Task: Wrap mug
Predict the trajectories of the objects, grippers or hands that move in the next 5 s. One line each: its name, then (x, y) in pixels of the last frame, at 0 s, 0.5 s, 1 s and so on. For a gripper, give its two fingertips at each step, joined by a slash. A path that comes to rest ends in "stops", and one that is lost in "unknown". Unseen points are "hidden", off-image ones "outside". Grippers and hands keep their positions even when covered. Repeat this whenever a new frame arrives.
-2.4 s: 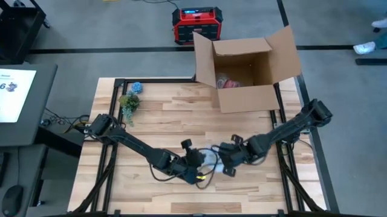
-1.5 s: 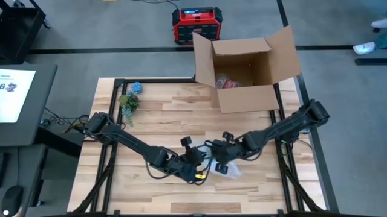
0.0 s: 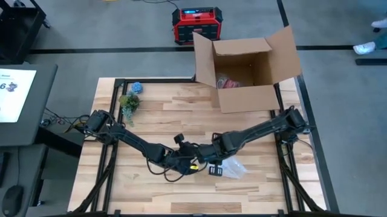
left gripper: (198, 149)/(199, 151) (198, 149)/(199, 151) (198, 149)/(199, 151) (197, 149)/(199, 151) (197, 149)/(198, 151) (199, 149)/(200, 151) (201, 149)/(202, 151) (204, 148)/(205, 150) (205, 149)/(206, 150) (207, 149)/(207, 151) (209, 150)/(209, 152)
right gripper: (195, 151)/(195, 154) (195, 149)/(194, 156) (200, 149)/(198, 160) (223, 159)/(221, 169) (245, 168)/(243, 179) (245, 169)/(243, 178) (241, 169)/(238, 175) (238, 173)/(237, 175) (237, 173)/(237, 175) (237, 173)/(237, 175) (234, 172)/(233, 174)

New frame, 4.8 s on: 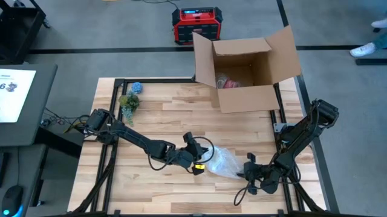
white mug: (214, 159) (214, 159) (215, 159) (215, 159) (215, 159) (215, 158) (216, 158) (216, 158) (219, 157) (223, 156) (225, 155)
left gripper: (207, 149)/(208, 151) (211, 151)/(211, 153) (213, 153)/(213, 155) (214, 154)/(214, 156) (215, 156)/(215, 157) (216, 156)/(216, 158) (216, 156)/(216, 158) (216, 156)/(216, 158) (223, 157)/(223, 160) (228, 155)/(227, 163) (228, 154)/(227, 165)
right gripper: (237, 174)/(236, 175) (229, 171)/(229, 172) (225, 169)/(225, 170) (224, 167)/(224, 169) (222, 166)/(222, 168) (222, 164)/(222, 167) (223, 162)/(221, 166) (223, 159)/(220, 165) (225, 159)/(222, 167) stops

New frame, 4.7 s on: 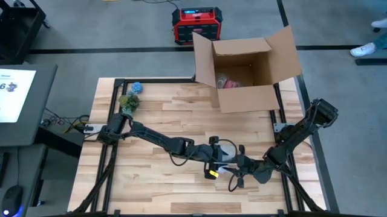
white mug: (225, 155) (225, 155) (223, 157) (222, 159) (219, 159) (217, 158) (215, 158) (217, 158) (222, 158) (225, 158) (225, 158)
left gripper: (229, 154)/(227, 165) (227, 155)/(227, 165) (226, 160)/(226, 164) (225, 163)/(225, 165) (221, 161)/(220, 167) (215, 158)/(216, 167) (210, 155)/(212, 166) (210, 156)/(213, 165) (215, 155)/(218, 165) (219, 156)/(221, 165) (219, 158)/(222, 167)
right gripper: (226, 159)/(223, 168) (227, 160)/(223, 168) (236, 158)/(234, 163) (232, 158)/(231, 161) (231, 159)/(230, 164) (231, 159)/(230, 163) (230, 155)/(230, 158) (231, 148)/(231, 150) (235, 146)/(235, 148) stops

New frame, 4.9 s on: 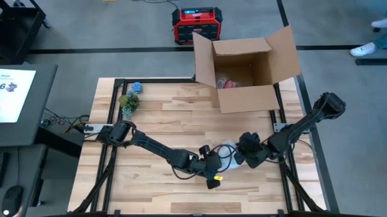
clear bubble wrap: (228, 156) (225, 158) (224, 159) (224, 160) (224, 160) (224, 162) (226, 165) (227, 167) (228, 170) (229, 173) (230, 177)
white mug: (226, 157) (225, 159) (226, 161) (226, 162) (227, 163) (228, 164) (228, 167) (228, 169) (229, 171) (230, 173) (229, 175)
left gripper: (221, 157)/(223, 166) (213, 163)/(215, 170) (217, 167)/(219, 173) (224, 170)/(225, 175) (224, 170)/(225, 175) (226, 165)/(227, 172) (223, 160)/(224, 167) (222, 162)/(222, 168) (228, 170)/(227, 174) (229, 172)/(228, 176) (228, 178)/(226, 182)
right gripper: (235, 145)/(233, 150) (236, 146)/(235, 150) (234, 148)/(234, 152) (232, 150)/(233, 155) (229, 152)/(231, 158) (227, 154)/(230, 161) (228, 156)/(230, 163) (230, 157)/(230, 163) (229, 160)/(229, 167) (229, 169)/(230, 176) (228, 169)/(230, 178)

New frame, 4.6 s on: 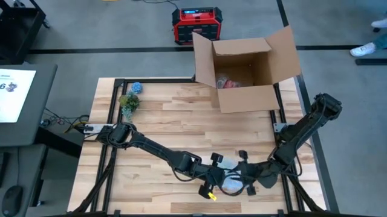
clear bubble wrap: (230, 174) (230, 178) (230, 183) (230, 188) (228, 189) (226, 189) (225, 189) (226, 188) (227, 186) (227, 184) (228, 182)
white mug: (230, 173) (229, 176) (229, 179) (228, 181) (226, 181) (225, 181) (224, 181) (226, 180) (227, 180) stops
left gripper: (229, 172)/(228, 177) (227, 180)/(226, 184) (225, 187)/(224, 191) (223, 194)/(222, 198) (217, 192)/(217, 196) (212, 190)/(212, 194) (208, 184)/(209, 187) (211, 184)/(212, 187) stops
right gripper: (229, 171)/(230, 178) (228, 169)/(230, 178) (228, 166)/(230, 178) (227, 164)/(230, 178) (222, 173)/(226, 187) (216, 182)/(222, 195) (212, 182)/(219, 197) (219, 177)/(223, 192) (222, 174)/(225, 188) (220, 172)/(222, 187) (220, 171)/(222, 186)

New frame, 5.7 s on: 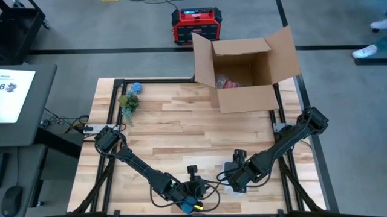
clear bubble wrap: (234, 178) (235, 174) (236, 171) (237, 168) (237, 168) (237, 169) (237, 174) (233, 181) (231, 180) (231, 174) (232, 168)
white mug: (233, 175) (234, 171) (235, 167) (235, 164) (234, 162) (234, 161) (233, 167) (226, 176) (225, 176) (227, 171) (230, 165)
left gripper: (210, 185)/(211, 187) (220, 178)/(221, 181) (229, 170)/(230, 175) (234, 164)/(235, 170) (232, 160)/(233, 167) (230, 156)/(231, 163) (227, 162)/(228, 169) (216, 173)/(216, 180) (215, 173)/(215, 181) (221, 167)/(221, 174) (226, 161)/(228, 168)
right gripper: (226, 169)/(227, 181) (229, 167)/(230, 179) (232, 166)/(232, 178) (236, 165)/(235, 178) (242, 168)/(240, 182) (247, 170)/(245, 186) (254, 171)/(250, 187) (258, 171)/(254, 186) stops

